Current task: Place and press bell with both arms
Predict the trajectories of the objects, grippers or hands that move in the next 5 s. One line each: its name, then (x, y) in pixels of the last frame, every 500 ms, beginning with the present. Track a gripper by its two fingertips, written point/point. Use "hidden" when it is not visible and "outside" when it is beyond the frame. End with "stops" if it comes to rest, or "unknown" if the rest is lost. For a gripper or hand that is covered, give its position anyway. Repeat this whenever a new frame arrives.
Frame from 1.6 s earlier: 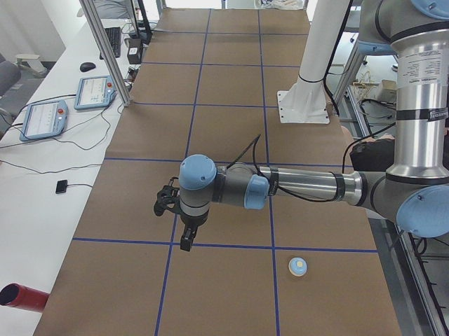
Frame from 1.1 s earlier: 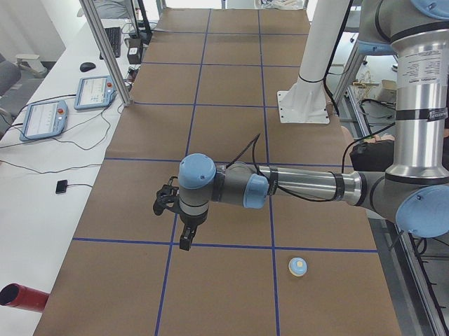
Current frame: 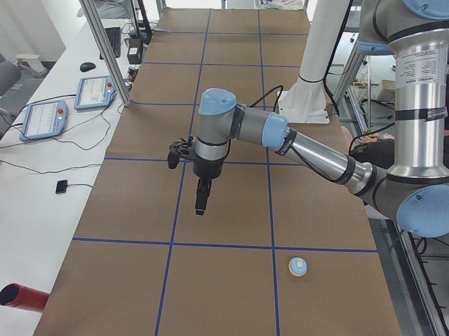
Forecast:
robot's left gripper: (199, 215)/(203, 194) (218, 199)/(215, 182) (245, 181)/(230, 171) (264, 187)/(243, 183) (278, 206)/(254, 207) (287, 226)/(263, 229) (293, 247)/(270, 250) (303, 251)/(279, 254) (308, 254)/(285, 257) (310, 261)/(287, 263) (311, 264)/(288, 266)

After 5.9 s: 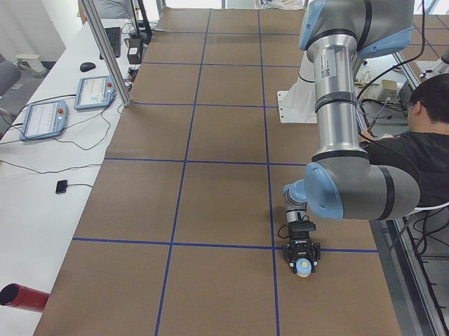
blue bell with cream base: (303, 267) (307, 269) (285, 253) (249, 228) (205, 191) (180, 141) (175, 106) (186, 98) (195, 92) (197, 95) (199, 99)
robot's left gripper: (313, 274)/(296, 275) (316, 276)/(299, 277) (321, 267)/(303, 268) (280, 242)/(263, 240) (207, 201)/(195, 197) (177, 153)/(170, 146) (171, 117)/(172, 108) (177, 104)/(181, 95) (191, 98)/(196, 90) (200, 97)/(205, 90) (197, 103)/(202, 96)

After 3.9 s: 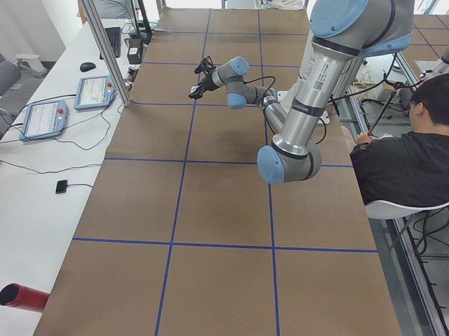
blue bell with cream base: (195, 91) (197, 95) (199, 98) (201, 102) (202, 103) stops
robot's left gripper: (188, 98)/(193, 90) (199, 98)/(204, 91) (198, 101)/(203, 95) (195, 105)/(200, 98) (196, 104)/(201, 97) (197, 105)/(203, 95) (190, 96)/(197, 86) (169, 104)/(177, 93) (151, 136)/(160, 124) (144, 175)/(155, 162) (148, 203)/(161, 186)
robot's right gripper: (226, 2)/outside (227, 3)/outside (226, 3)/outside (226, 3)/outside (227, 3)/outside (227, 3)/outside (226, 2)/outside (218, 5)/(217, 1) (202, 20)/(203, 15) (200, 42)/(203, 36) (196, 68)/(200, 63)

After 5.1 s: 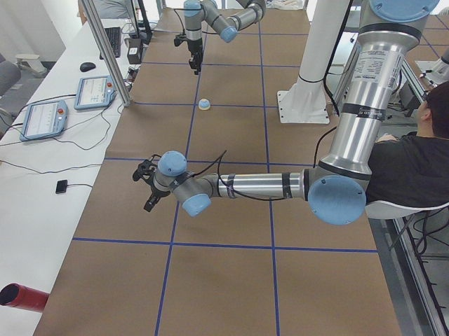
robot's left gripper: (150, 206)/(162, 189) (151, 213)/(163, 195) (152, 217)/(164, 198) (152, 218)/(165, 199) (153, 219)/(165, 200) (153, 219)/(166, 201) (154, 221)/(166, 202) (154, 221)/(167, 203) (154, 221)/(167, 202) (156, 226)/(168, 207) (153, 233)/(167, 212)
robot's right gripper: (196, 73)/(199, 69) (199, 86)/(199, 86) (200, 93)/(200, 93) (201, 97)/(201, 97) (201, 99)/(201, 99) (202, 101)/(202, 101) (203, 101)/(203, 101) (202, 100)/(202, 100) (200, 90)/(200, 90) (201, 71)/(203, 65) (207, 48)/(207, 40)

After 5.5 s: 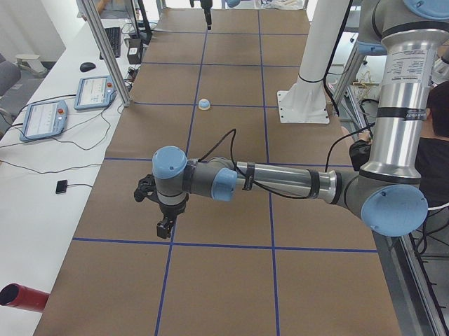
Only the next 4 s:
robot's left gripper: (169, 235)/(182, 213) (182, 237)/(193, 214) (190, 241)/(201, 218) (193, 242)/(203, 219) stops
robot's right gripper: (210, 30)/(208, 23) (220, 13)/(217, 7) (226, 7)/(224, 2) (229, 7)/(228, 2) (231, 7)/(230, 2) (231, 6)/(230, 1) (230, 7)/(229, 2) (228, 4)/outside (228, 1)/outside

